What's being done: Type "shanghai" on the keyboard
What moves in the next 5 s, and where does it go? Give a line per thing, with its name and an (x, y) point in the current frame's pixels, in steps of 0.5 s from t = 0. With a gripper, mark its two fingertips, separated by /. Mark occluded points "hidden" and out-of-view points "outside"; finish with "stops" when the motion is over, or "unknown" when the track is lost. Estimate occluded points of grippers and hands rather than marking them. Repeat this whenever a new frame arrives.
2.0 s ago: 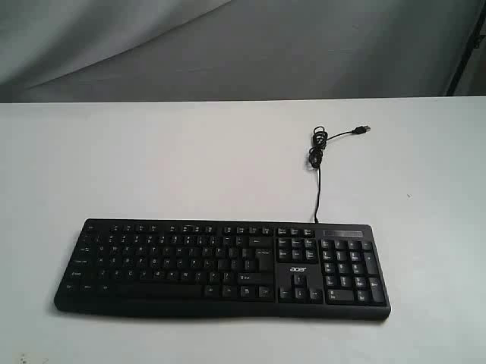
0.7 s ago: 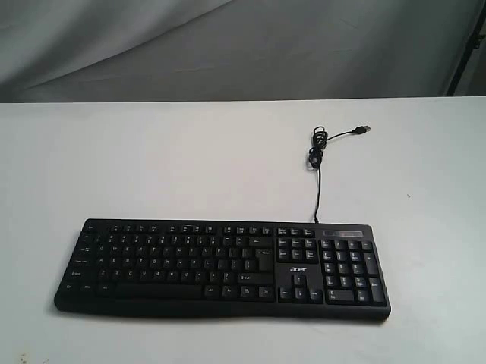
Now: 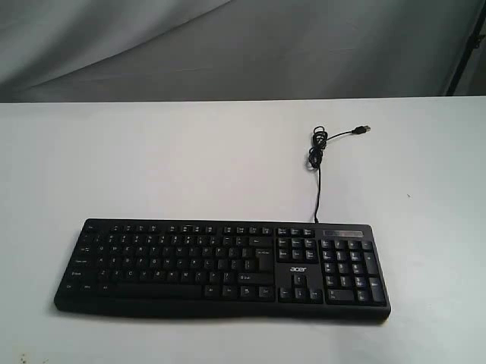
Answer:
robot's right gripper: outside outside (218, 119)/(218, 119) (100, 221)/(100, 221) (99, 242)/(99, 242) (102, 258)/(102, 258) (106, 264)/(106, 264) (112, 238)/(112, 238) (162, 249)/(162, 249) (157, 252)/(157, 252) (162, 263)/(162, 263)

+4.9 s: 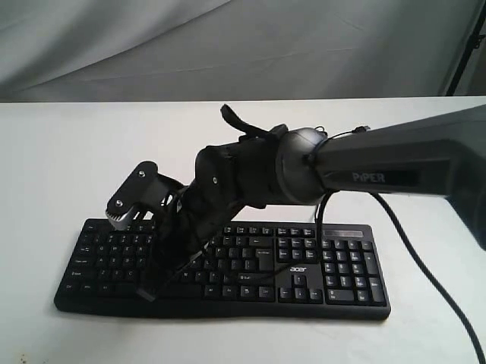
robot's right gripper: (159, 259)/(159, 259) (148, 243)/(148, 243) (100, 250)/(100, 250) (94, 250)/(94, 250) (92, 252)/(92, 252) (92, 258)/(92, 258) (116, 231)/(116, 231) (175, 259)/(175, 259) (163, 267)/(163, 267) (165, 276)/(165, 276) (152, 256)/(152, 256)

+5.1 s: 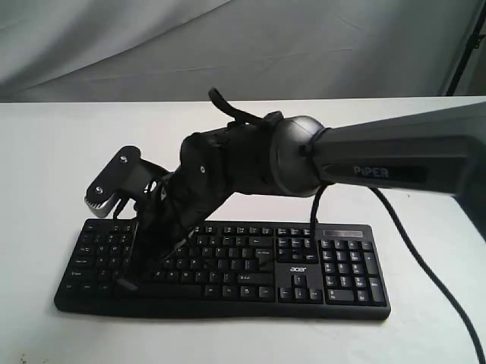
robot's right gripper: (145, 247)/(145, 247) (148, 260)/(148, 260) (148, 259)/(148, 259) (149, 261)/(149, 261) (157, 256)/(157, 256) (159, 256)/(159, 256) (165, 256)/(165, 256) (162, 256)/(162, 256) (161, 261)/(161, 261) (119, 233)/(119, 233) (91, 253)/(91, 253)

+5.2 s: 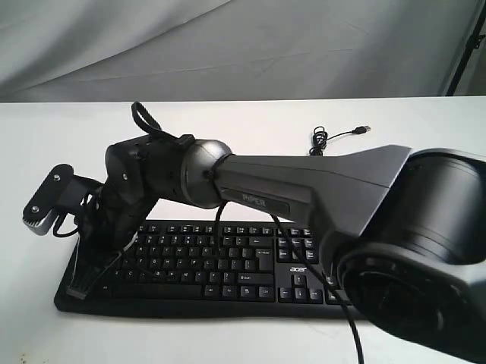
robot's right gripper: (90, 257)/(90, 257) (90, 256)/(90, 256) (93, 261)/(93, 261) (97, 247)/(97, 247) (175, 234)/(175, 234) (180, 245)/(180, 245) (187, 248)/(187, 248) (182, 231)/(182, 231) (244, 162)/(244, 162) (416, 25)/(416, 25) outside

